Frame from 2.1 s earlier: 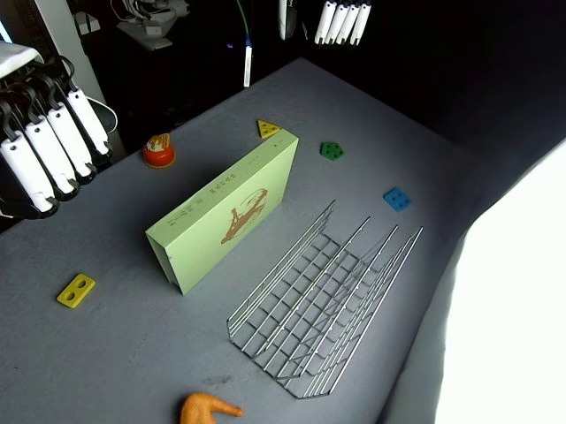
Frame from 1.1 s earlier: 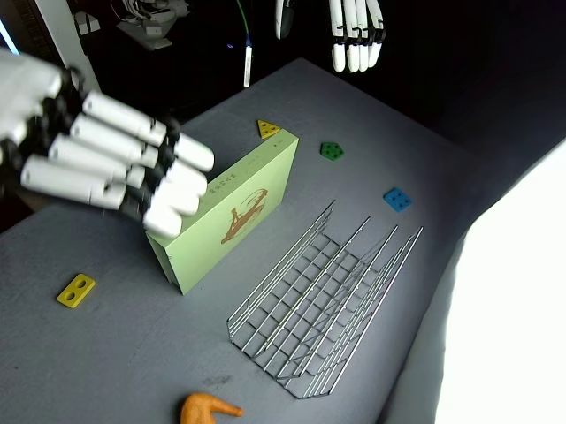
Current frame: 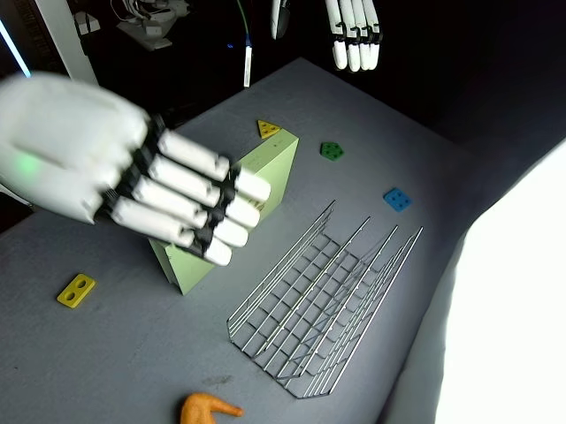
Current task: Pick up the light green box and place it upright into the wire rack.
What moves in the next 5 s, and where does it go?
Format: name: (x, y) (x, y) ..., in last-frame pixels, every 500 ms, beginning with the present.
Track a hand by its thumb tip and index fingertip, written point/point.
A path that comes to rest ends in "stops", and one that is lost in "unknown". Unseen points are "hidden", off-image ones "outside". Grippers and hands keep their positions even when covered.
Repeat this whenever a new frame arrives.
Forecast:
light green box: (225, 210) (225, 210) (225, 210) (225, 210) (223, 207) (218, 205) (216, 208) (233, 207) (261, 188) (288, 177) (291, 198)
left robot hand: (172, 177)/(268, 192) (176, 178)/(268, 198) (180, 178)/(269, 205) (184, 179)/(269, 212) (192, 182)/(248, 212) (194, 183)/(233, 213) (196, 183)/(235, 214) (216, 173)/(259, 204) (248, 149)/(298, 176) (277, 135)/(329, 162) (283, 159)/(331, 185)
right robot hand: (276, 38)/(341, 69) (275, 40)/(336, 70) (274, 42)/(331, 72) (272, 43)/(326, 73) (274, 45)/(326, 77) (275, 47)/(325, 81) (274, 50)/(321, 85) (271, 50)/(317, 85) (269, 48)/(316, 82) stops

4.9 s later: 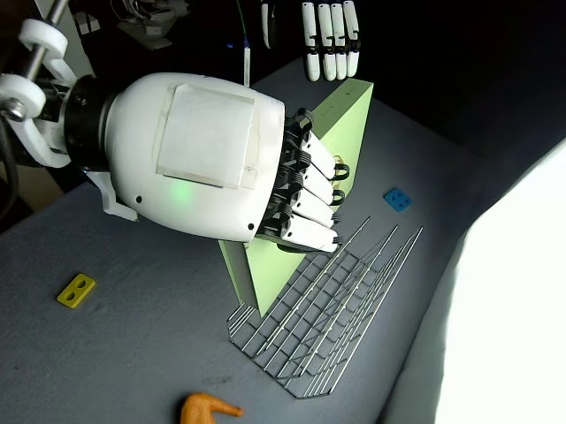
light green box: (289, 194) (298, 214) (301, 226) (303, 238) (302, 248) (299, 256) (298, 258) (298, 259) (298, 262) (301, 265) (302, 266)
left robot hand: (281, 155)/(329, 180) (290, 177)/(337, 207) (291, 196)/(335, 226) (292, 215)/(334, 246) (288, 229)/(329, 258) (284, 237)/(323, 264) (284, 239)/(324, 266) (283, 240)/(325, 268) (280, 240)/(332, 269) (274, 239)/(349, 272) (253, 230)/(342, 261)

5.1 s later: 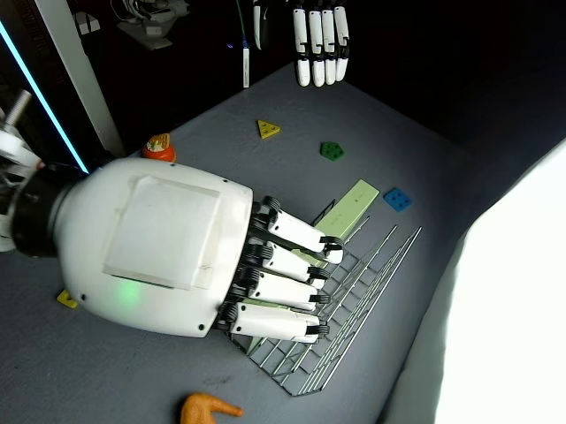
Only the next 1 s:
left robot hand: (248, 228)/(340, 259) (203, 228)/(308, 264) (192, 185)/(187, 246)
right robot hand: (260, 49)/(304, 86) (259, 49)/(302, 87) (257, 47)/(293, 60)

